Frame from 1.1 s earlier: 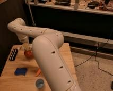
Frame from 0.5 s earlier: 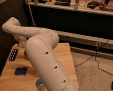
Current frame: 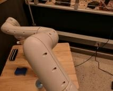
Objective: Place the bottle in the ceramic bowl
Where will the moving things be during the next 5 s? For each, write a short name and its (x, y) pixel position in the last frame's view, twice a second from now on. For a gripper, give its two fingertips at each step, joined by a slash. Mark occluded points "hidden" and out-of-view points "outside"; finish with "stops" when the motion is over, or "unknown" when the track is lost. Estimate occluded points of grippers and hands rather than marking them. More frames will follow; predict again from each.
robot's right gripper: (26, 41)/(26, 40) (28, 41)/(28, 41) (30, 42)/(30, 42) (31, 45)/(31, 44) (31, 47)/(31, 46) (31, 50)/(32, 43) (31, 50)/(32, 42) (31, 50)/(32, 42) (26, 50)/(28, 42) (21, 43)/(26, 36) (21, 42)/(27, 35)

